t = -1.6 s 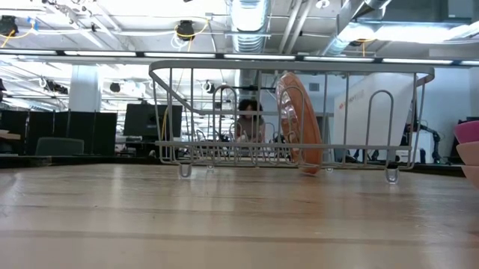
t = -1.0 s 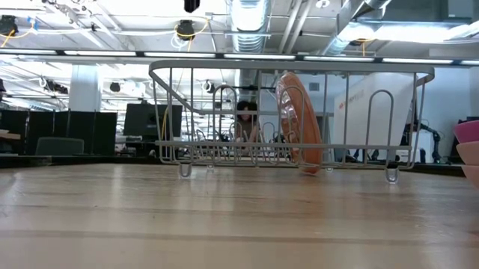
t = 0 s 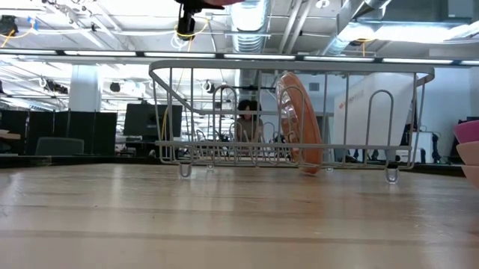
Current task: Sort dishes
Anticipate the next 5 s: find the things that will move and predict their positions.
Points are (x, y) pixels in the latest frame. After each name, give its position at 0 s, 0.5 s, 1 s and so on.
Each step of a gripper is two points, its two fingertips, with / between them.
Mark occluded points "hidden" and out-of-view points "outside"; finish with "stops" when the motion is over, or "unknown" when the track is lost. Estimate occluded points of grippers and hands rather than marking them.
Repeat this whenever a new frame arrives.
pink plate: (224, 0) (222, 16) (220, 32) (212, 46) (194, 56) (233, 42) (255, 10) hidden hidden (214, 0) (218, 1)
robot's left gripper: (223, 7)/(223, 5) (222, 16)/(222, 15) (209, 36)/(210, 36) (183, 14)/(183, 14) (169, 28)/(170, 28) (210, 41)/(211, 42) (234, 8)/(235, 7) outside outside (207, 20)/(207, 19) (209, 22)/(209, 21)

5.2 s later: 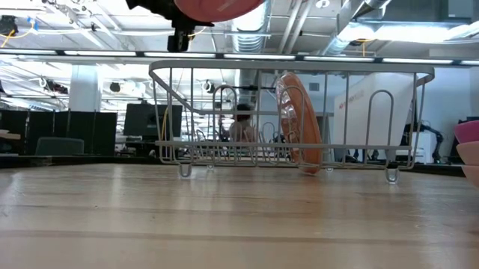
pink plate: (220, 2) (232, 6) (244, 10) (249, 10) (251, 10) (243, 9) (238, 10) (243, 17) (252, 29) (257, 32) (257, 42)
robot's left gripper: (212, 24)/(212, 22) (215, 30)/(216, 29) (224, 28)/(224, 27) (232, 18)/(232, 17) outside outside outside outside outside outside outside
robot's right gripper: outside outside outside outside outside outside outside (267, 1)/(267, 1) outside outside (245, 14)/(245, 14)

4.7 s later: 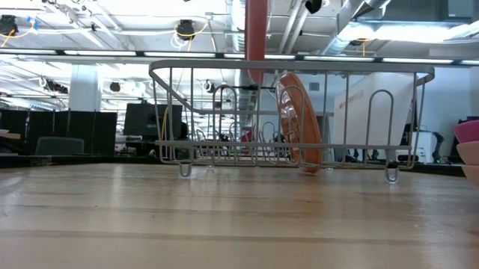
pink plate: (257, 31) (258, 50) (259, 68) (261, 80) (265, 80) (269, 81) (279, 84) (284, 87) (287, 89) stops
grey wire dish rack: (290, 117) (290, 117) (290, 117) (292, 117) (297, 117) (302, 117) (318, 115) (326, 114) (330, 113) stops
orange plate: (299, 123) (299, 123) (299, 123) (301, 123) (305, 123) (309, 123) (321, 122) (327, 121) (330, 121) stops
white utensil holder: (372, 115) (372, 115) (372, 115) (374, 115) (380, 114) (386, 114) (407, 111) (417, 109) (424, 106) (426, 105) (428, 105)
robot's left gripper: outside outside outside outside outside outside outside outside (137, 3)/(150, 2) (189, 45)/(198, 41) (212, 101)/(218, 96)
robot's right gripper: outside (245, 21)/(245, 21) (246, 38)/(246, 38) (251, 47)/(251, 47) (253, 46)/(253, 46) (256, 48)/(256, 48) (262, 56)/(262, 55) (266, 59)/(266, 59) (269, 61)/(269, 61) stops

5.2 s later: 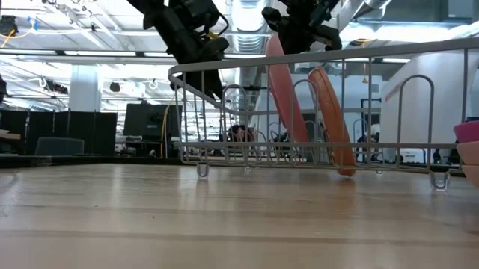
pink plate: (288, 90) (288, 90) (283, 89) (277, 87) (274, 89) (272, 90) (259, 83) (252, 61) (267, 36) (288, 13) (296, 24)
grey wire dish rack: (332, 112) (332, 112) (317, 107) (302, 102) (293, 100) (277, 99) (267, 107) stops
orange plate: (332, 121) (332, 121) (320, 119) (307, 116) (301, 114) (292, 113) (284, 119) stops
white utensil holder: (428, 105) (428, 105) (419, 93) (408, 81) (401, 75) (384, 75) (374, 91) stops
robot's left gripper: (214, 101)/(221, 97) (212, 105)/(218, 100) (209, 109)/(210, 109) (207, 108)/(207, 108) (208, 107)/(208, 107) (199, 106)/(199, 106) (191, 102)/(191, 102) (191, 100)/(196, 99) (199, 73)/(204, 72) (207, 95)/(212, 93) (210, 117)/(217, 115)
robot's right gripper: (271, 63)/(271, 63) (271, 63)/(270, 63) (270, 61)/(270, 60) (269, 52)/(268, 52) (273, 55)/(273, 55) (265, 52)/(264, 52) (262, 54)/(262, 54) (250, 41)/(250, 40) (258, 7)/(258, 6) outside outside

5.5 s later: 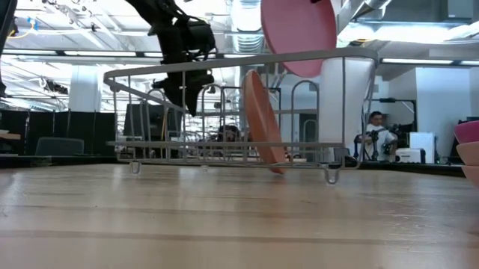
pink plate: (299, 27) (301, 30) (300, 26) (297, 16) (296, 8) (300, 5) (304, 1) hidden hidden hidden (242, 0)
grey wire dish rack: (242, 112) (240, 112) (239, 111) (239, 111) (241, 111) (254, 110) (267, 109) (272, 109) stops
orange plate: (264, 122) (262, 121) (261, 121) (261, 121) (263, 121) (273, 120) (283, 119) (287, 118) stops
white utensil holder: (344, 103) (344, 103) (344, 103) (344, 103) (346, 103) (356, 105) (367, 107) (371, 108) stops
robot's left gripper: (183, 114)/(192, 115) (164, 116)/(173, 117) (173, 107)/(181, 108) (147, 93)/(154, 94) (112, 107)/(120, 104) (116, 93)/(124, 85) (98, 76)/(102, 64) (146, 27)/(146, 13) outside outside outside
robot's right gripper: outside (314, 7)/(314, 7) (311, 9)/(311, 9) outside outside outside outside outside outside outside (250, 17)/(250, 18)

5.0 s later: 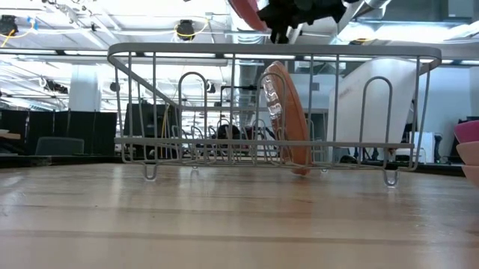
pink plate: (242, 0) (239, 0) (233, 0) (233, 0) (232, 0) (232, 0) (230, 0) (220, 0) (213, 1) (210, 2) (213, 0)
robot's right gripper: (250, 17)/(250, 18) (246, 8)/(246, 9) (246, 20)/(246, 20) (242, 11)/(242, 12) outside outside (240, 16)/(240, 17) (243, 26)/(244, 27) (243, 26)/(243, 28) (243, 26)/(244, 29) (240, 14)/(245, 30)

